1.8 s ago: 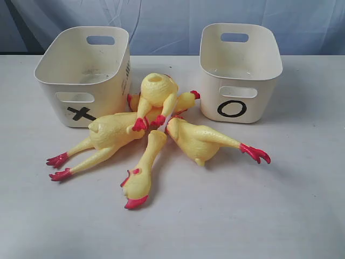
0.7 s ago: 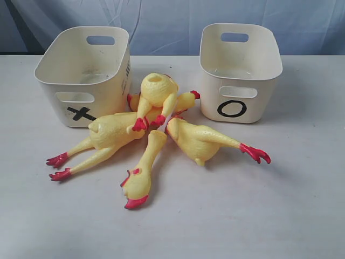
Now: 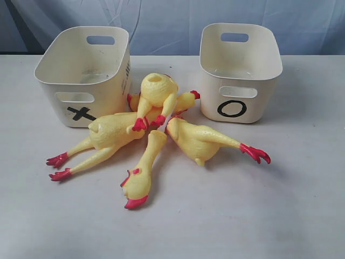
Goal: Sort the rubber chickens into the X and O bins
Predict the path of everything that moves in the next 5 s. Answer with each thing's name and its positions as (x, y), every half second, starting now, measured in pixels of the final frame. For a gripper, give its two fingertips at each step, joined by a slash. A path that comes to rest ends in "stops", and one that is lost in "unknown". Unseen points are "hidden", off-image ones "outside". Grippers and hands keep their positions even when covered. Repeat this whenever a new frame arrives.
headless rubber chicken body: (156, 97) (156, 97) (156, 97) (156, 97) (156, 97) (153, 101) (140, 50) (151, 34) (84, 20) (43, 10) (75, 24)
robot's right gripper: outside outside (148, 43)/(177, 11) (151, 87)/(165, 61) (148, 103)/(167, 74) (146, 122)/(153, 98) (136, 80)/(145, 51) (145, 44)/(142, 6) (113, 27)/outside (58, 27)/outside (75, 25)/outside

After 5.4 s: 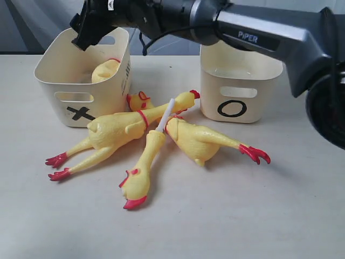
rubber chicken head and neck with white tube: (144, 164) (144, 164) (144, 164) (141, 153) (127, 99) (113, 46) (101, 5) (99, 20) (107, 57) (99, 60) (93, 63)
robot's right gripper: (81, 42)/(104, 13) (136, 126)/(151, 96) (175, 204)/(159, 177) (138, 201)/(115, 177) (165, 204)/(149, 193) (57, 86)/(43, 67) outside outside (115, 45)/(127, 29) (128, 154)/(132, 123) (129, 157)/(129, 133)

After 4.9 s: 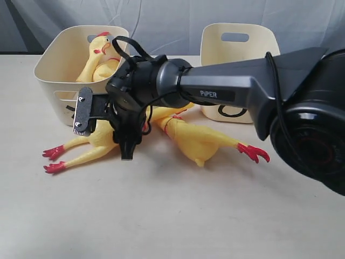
headless rubber chicken body: (103, 80) (104, 79) (106, 73) stops
whole yellow rubber chicken: (118, 129) (135, 110) (144, 21) (253, 4) (293, 22) (279, 69) stops
whole yellow rubber chicken: (193, 135) (201, 136) (199, 138) (199, 138) (199, 138) (199, 138) (200, 137) (203, 136) (194, 95) (270, 23) (314, 17)
cream bin marked X: (85, 75) (86, 74) (89, 69) stops
cream bin marked O: (239, 73) (251, 73) stops
robot's right gripper: (126, 157)/(127, 133) (138, 134)/(136, 109) (162, 32)/(158, 3) (277, 2)/outside (281, 52)/(284, 36) (265, 67)/(270, 44) (154, 120)/(173, 93) (190, 165)/(197, 144) (165, 95)/(178, 82) (268, 30)/(269, 13) (317, 41)/(317, 26)

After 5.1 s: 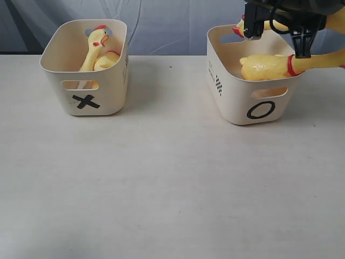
whole yellow rubber chicken: (321, 19) (309, 34) (309, 39) (301, 41) hidden hidden hidden hidden hidden hidden hidden
robot's right gripper: (318, 42)/(318, 26) (303, 64)/(303, 50) (301, 44)/(307, 18) (314, 22)/outside outside outside outside outside outside (270, 77)/(270, 77) (270, 52)/(270, 52)

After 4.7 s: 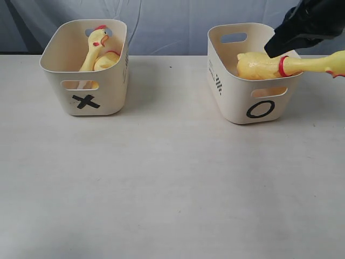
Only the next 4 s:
robot's right gripper: (269, 66)/(269, 66) (311, 10)/(311, 10) outside outside outside outside stops

